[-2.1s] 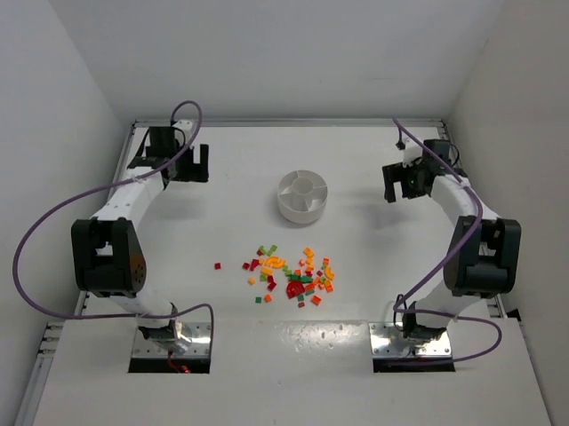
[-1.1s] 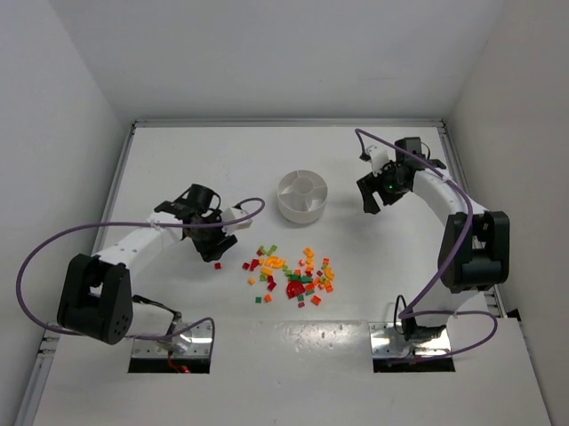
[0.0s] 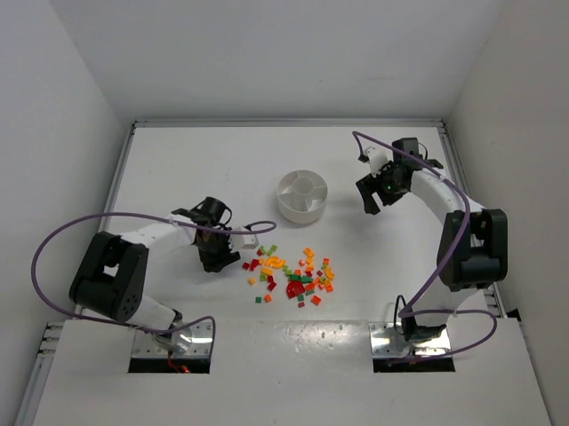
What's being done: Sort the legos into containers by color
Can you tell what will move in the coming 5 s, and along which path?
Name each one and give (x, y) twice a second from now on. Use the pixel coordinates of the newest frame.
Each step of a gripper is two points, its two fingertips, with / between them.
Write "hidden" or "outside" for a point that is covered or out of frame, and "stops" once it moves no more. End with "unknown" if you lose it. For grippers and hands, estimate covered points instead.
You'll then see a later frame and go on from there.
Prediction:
robot's left gripper: (217, 257)/(220, 271) (219, 264)/(220, 267) (254, 195)/(256, 198) (280, 193)/(282, 195) (291, 196)/(293, 198) (290, 195)/(296, 202) (288, 189)/(295, 197) (229, 156)/(241, 160) (213, 182)/(225, 185) (206, 191)/(219, 195) (206, 199)/(218, 202)
robot's right gripper: (366, 210)/(385, 197) (367, 210)/(387, 196) (364, 211)/(383, 198) (363, 209)/(382, 196) (365, 207)/(383, 193) (362, 212)/(379, 195) (350, 219)/(362, 201) (320, 247)/(319, 233) (312, 286)/(307, 276) (298, 290)/(293, 281) (298, 295)/(293, 286)

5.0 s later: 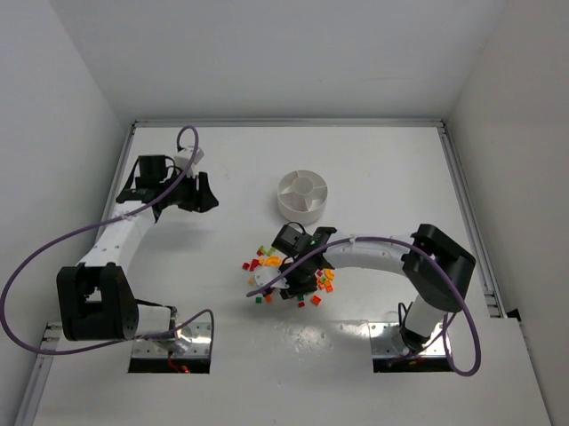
robot's left gripper: (206, 199)/(218, 202) (206, 200)/(218, 203) (206, 201)/(218, 204) (207, 202)/(219, 205) (207, 191)/(219, 193) (205, 185)/(218, 187) stops
robot's right gripper: (298, 295)/(293, 286) (301, 296)/(296, 286) (299, 296)/(295, 288) (296, 282)/(294, 275) (300, 233)/(301, 225) (294, 198)/(296, 191) (294, 197)/(295, 190) (299, 205)/(301, 189) (304, 201)/(305, 195) (303, 199)/(303, 196) (302, 205)/(304, 194)

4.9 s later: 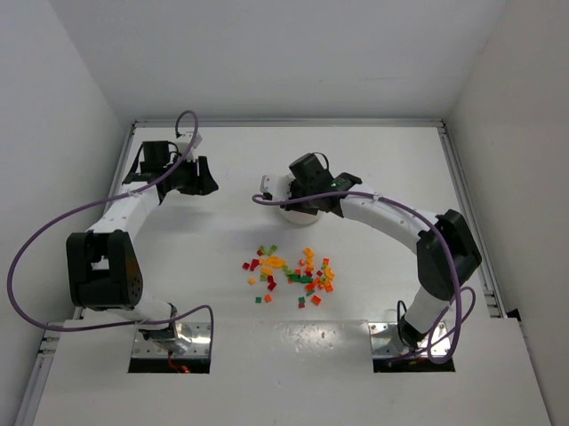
small red square lego: (245, 265) (245, 265) (245, 265) (245, 265) (245, 265) hidden hidden hidden hidden (294, 208) (294, 208)
robot's left gripper: (205, 185)/(218, 186) (206, 187)/(218, 189) (230, 250)/(232, 261) (243, 254)/(241, 266) (248, 259)/(245, 271) (251, 260)/(249, 264) (269, 193)/(269, 197) (285, 188)/(286, 191) (295, 196)/(296, 199) (294, 194)/(298, 201) (266, 165)/(274, 173)
robot's right gripper: (302, 205)/(304, 196) (300, 207)/(303, 197) (315, 231)/(329, 214) (334, 218)/(351, 211) (339, 214)/(356, 209) (340, 212)/(357, 208) (340, 212)/(357, 208) (341, 210)/(357, 205) (340, 209)/(357, 205) (341, 210)/(356, 205) (320, 241)/(322, 233)

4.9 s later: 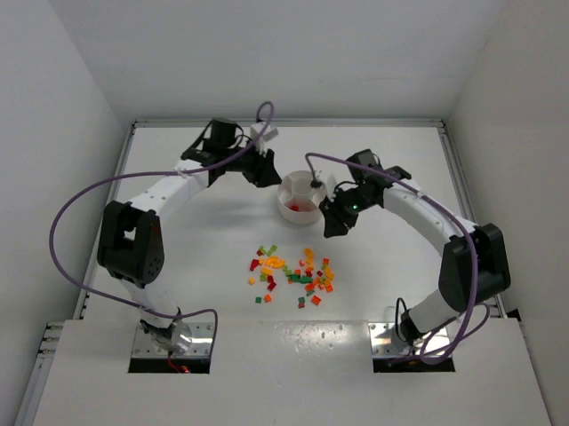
red rectangular lego: (271, 286) (271, 286) (271, 286) (271, 286) (271, 286) hidden hidden hidden (284, 283) (285, 293) (285, 295)
robot's left gripper: (274, 173)/(282, 181) (233, 176)/(249, 180) (193, 189)/(220, 191) (181, 192)/(212, 192) (180, 194)/(211, 194) (181, 195)/(211, 195) (181, 197)/(211, 198) (181, 197)/(211, 198) (185, 194)/(214, 196) stops
robot's right gripper: (325, 235)/(328, 227) (297, 266)/(295, 252) (275, 273)/(277, 262) (269, 281)/(277, 266) (269, 282)/(278, 268) (268, 290)/(277, 275) (268, 286)/(274, 276) (270, 283)/(274, 277) (273, 259)/(273, 258) (288, 282)/(290, 264) (285, 288)/(288, 270)

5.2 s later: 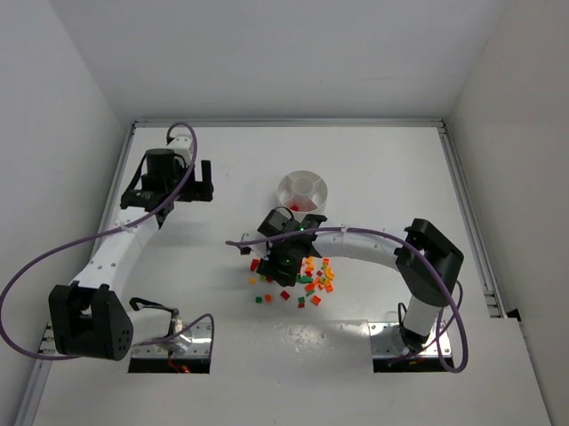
red rectangular lego: (285, 295) (285, 295) hidden hidden hidden hidden hidden hidden hidden (308, 209) (308, 209)
robot's left gripper: (182, 185)/(212, 188) (160, 186)/(193, 186) (151, 193)/(186, 194) (150, 197)/(185, 198) (149, 197)/(184, 199) (166, 188)/(198, 191) (168, 189)/(200, 193) (179, 191)/(209, 199) (212, 220)/(227, 228) (236, 244)/(253, 259) (241, 253)/(256, 268)
robot's right gripper: (282, 284)/(286, 267) (286, 292)/(293, 279) (283, 304)/(288, 293) (283, 300)/(287, 292) (276, 274)/(277, 272) (291, 226)/(292, 224) (299, 206)/(301, 204) (302, 207)/(308, 199) (306, 202)/(314, 192) (333, 204)/(342, 195) (346, 202)/(356, 195)

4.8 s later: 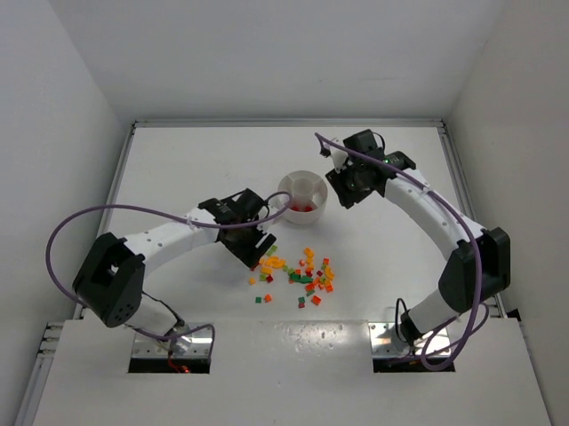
long red lego: (254, 264) hidden (252, 262) (261, 252) (277, 235) (292, 218) (300, 209) stops
robot's left gripper: (239, 251)/(256, 266) (242, 260)/(255, 272) (248, 261)/(257, 269) (251, 253)/(254, 256) (285, 202)/(286, 206) (290, 210)/(291, 214) (295, 202)/(296, 206) (297, 196)/(299, 205) (246, 217)/(249, 222) (241, 238)/(247, 245) (251, 248)/(258, 256)
robot's right gripper: (342, 202)/(352, 195) (351, 199)/(361, 193) (355, 200)/(366, 194) (356, 201)/(366, 195) (352, 194)/(362, 188) (354, 192)/(364, 186) (355, 192)/(366, 186) (354, 194)/(365, 187) (348, 197)/(359, 190) stops

